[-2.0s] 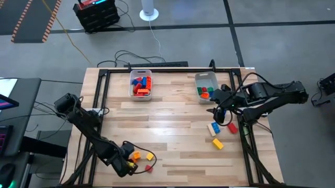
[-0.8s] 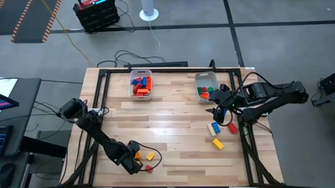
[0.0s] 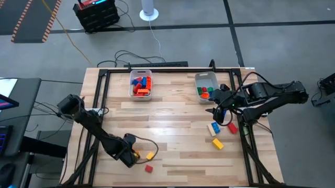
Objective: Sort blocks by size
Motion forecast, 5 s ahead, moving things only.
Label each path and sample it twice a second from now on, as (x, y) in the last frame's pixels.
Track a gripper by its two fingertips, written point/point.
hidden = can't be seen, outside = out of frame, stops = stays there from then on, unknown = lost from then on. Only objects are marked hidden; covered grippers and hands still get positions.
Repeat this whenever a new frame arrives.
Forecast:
robot's left gripper: (126, 149)/(129, 152) (148, 121)/(151, 124) (179, 96)/(182, 99) (201, 88)/(203, 91) (197, 86)/(201, 92) (186, 94)/(187, 100) (155, 122)/(156, 128) (134, 148)/(136, 155) (132, 149)/(137, 159) (136, 149)/(139, 157) (142, 141)/(144, 144)
robot's right gripper: (206, 110)/(209, 100) (211, 106)/(215, 98) (206, 105)/(212, 98) (206, 106)/(212, 100) (206, 107)/(212, 101) (213, 124)/(217, 116) (220, 128)/(224, 119) (214, 115)/(219, 106) stops

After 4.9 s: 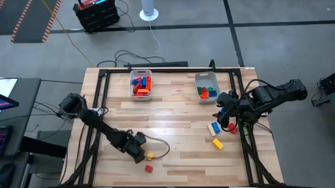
small orange brick: hidden hidden (186, 91) (201, 91) (202, 93) stops
robot's left gripper: (139, 145)/(141, 149) (156, 114)/(157, 118) (186, 90)/(188, 93) (204, 90)/(206, 92) (193, 88)/(196, 94) (171, 116)/(171, 123) (147, 146)/(151, 152) (144, 164)/(147, 172) (147, 162)/(147, 171) (152, 163)/(149, 173) (152, 165)/(149, 175)
robot's right gripper: (213, 115)/(217, 106) (214, 115)/(219, 106) (213, 113)/(219, 106) (212, 110)/(219, 104) (213, 112)/(219, 106) (216, 122)/(222, 115) (217, 118)/(222, 110) (217, 116)/(221, 107) stops

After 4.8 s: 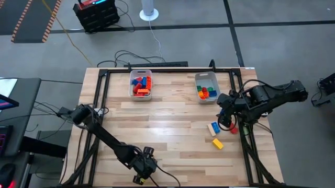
small red block: hidden hidden hidden hidden (186, 98) (202, 91) (206, 91) stops
robot's left gripper: (153, 164)/(150, 174) (152, 165)/(149, 173) (150, 165)/(149, 170) (163, 138)/(163, 142) (183, 99)/(184, 103) (203, 89)/(205, 92) (202, 88)/(205, 93) (182, 108)/(182, 114) (158, 134)/(158, 140) (146, 142)/(148, 150) (149, 140)/(151, 150)
robot's right gripper: (216, 116)/(220, 106) (217, 116)/(220, 106) (217, 116)/(220, 106) (221, 112)/(226, 103) (222, 105)/(229, 99) (217, 104)/(224, 98) (216, 103)/(224, 97) (217, 117)/(222, 110) (217, 134)/(218, 125) (214, 127)/(215, 118) (214, 127)/(215, 118)

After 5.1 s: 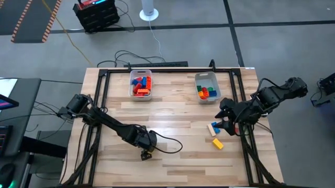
small yellow block: hidden hidden hidden (173, 116) (179, 88) (198, 84) hidden (208, 98) stops
robot's left gripper: (149, 140)/(151, 150) (151, 142)/(152, 149) (154, 141)/(155, 145) (173, 116)/(174, 119) (179, 83)/(182, 86) (197, 83)/(200, 85) (204, 93)/(206, 96) (198, 85)/(201, 91) (185, 104)/(185, 109) (164, 105)/(165, 110) (150, 98)/(151, 103)
robot's right gripper: (214, 127)/(215, 118) (214, 126)/(216, 117) (213, 124)/(215, 115) (213, 124)/(216, 115) (212, 115)/(217, 108) (212, 114)/(218, 107) (213, 119)/(219, 113) (218, 126)/(224, 120) (213, 138)/(220, 131) (219, 144)/(226, 137) (217, 149)/(224, 142)

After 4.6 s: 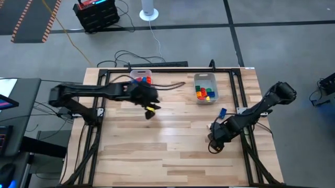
long yellow brick: hidden hidden hidden (201, 134) (189, 124) (179, 115) (174, 111) (161, 101) (145, 82) hidden hidden
robot's left gripper: (160, 103)/(161, 108) (148, 98)/(150, 103) (147, 99)/(149, 104) (161, 108)/(162, 113) (176, 113)/(175, 121) (177, 111)/(177, 118) (179, 110)/(179, 114) (159, 98)/(161, 102) (138, 81)/(141, 84) (135, 73)/(141, 76) (140, 73)/(148, 78)
robot's right gripper: (218, 146)/(225, 139) (217, 150)/(224, 143) (218, 149)/(221, 146) (204, 140)/(206, 136) (187, 125)/(188, 120) (178, 123)/(179, 118) (175, 121)/(177, 114) (188, 121)/(192, 114) (189, 123)/(192, 116) (186, 123)/(189, 116) (202, 124)/(208, 119)

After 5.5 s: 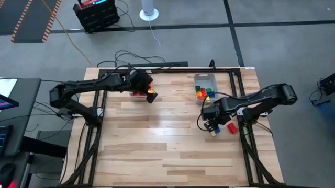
long blue brick: (216, 127) (216, 128) (219, 128) (216, 127) (206, 122) (187, 104) (177, 88) (175, 88) (175, 87) (167, 83) (144, 76)
plain wooden block: (211, 130) (212, 130) (214, 130) (212, 131) (205, 136) (203, 138) stops
robot's left gripper: (151, 87)/(157, 93) (149, 85)/(155, 91) (145, 87)/(150, 94) (145, 87)/(150, 94) (146, 86)/(151, 94) (158, 95)/(161, 104) (169, 93)/(174, 103) (171, 83)/(177, 93) (175, 83)/(179, 90) (172, 83)/(173, 85) (138, 77)/(141, 79)
robot's right gripper: (215, 128)/(222, 123) (213, 127)/(220, 123) (216, 128)/(222, 124) (215, 129)/(221, 126) (209, 125)/(213, 122) (183, 107)/(187, 104) (175, 88)/(178, 86) (174, 86)/(177, 84) (173, 86)/(176, 85) (175, 87)/(179, 84) (190, 94)/(195, 91)

